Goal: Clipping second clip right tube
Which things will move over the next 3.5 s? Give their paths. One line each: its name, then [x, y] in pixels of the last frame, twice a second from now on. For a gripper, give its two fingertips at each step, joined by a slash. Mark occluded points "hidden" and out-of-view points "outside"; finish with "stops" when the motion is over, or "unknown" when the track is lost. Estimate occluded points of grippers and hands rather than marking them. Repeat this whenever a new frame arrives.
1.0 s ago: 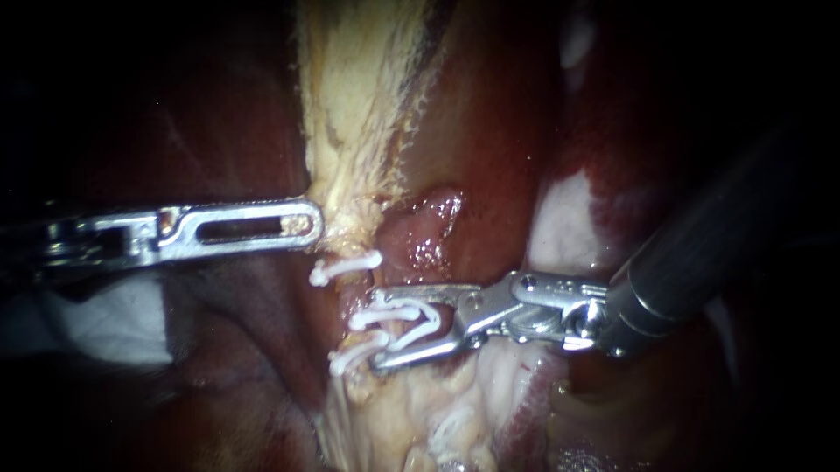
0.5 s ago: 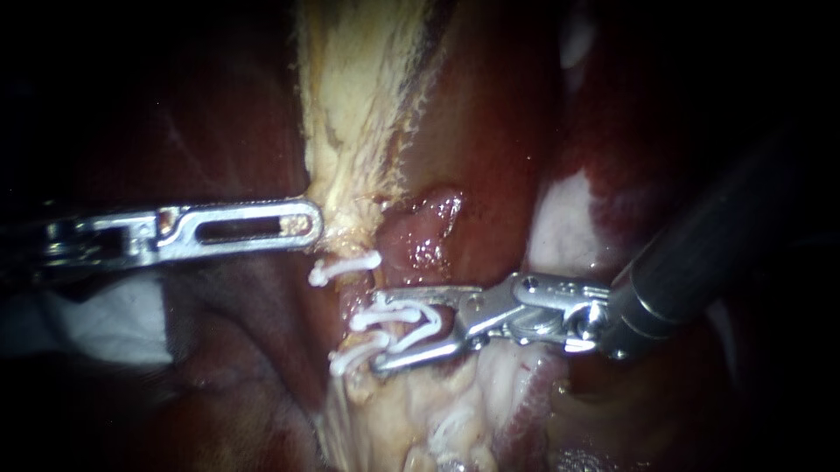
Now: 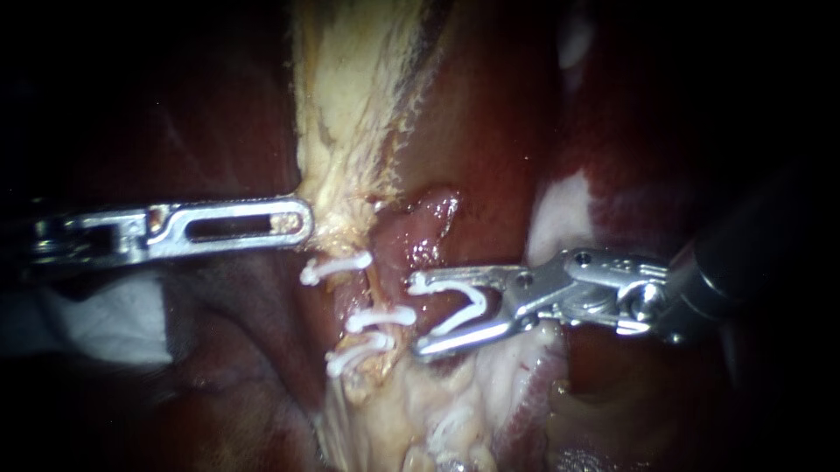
white surgical clip: [453, 311] [451, 299] [428, 307] [413, 316] [395, 334] [381, 337] [368, 339] [360, 341]
left gripper: [311, 220]/[306, 216] [310, 228]/[305, 224] [312, 235]/[306, 231] stops
right gripper: [412, 279]/[416, 350] [411, 267]/[415, 339] [390, 276]/[391, 347] [376, 285]/[376, 356] [356, 305]/[360, 376] [342, 313]/[344, 376] [328, 320]/[328, 376] [320, 324]/[319, 376]

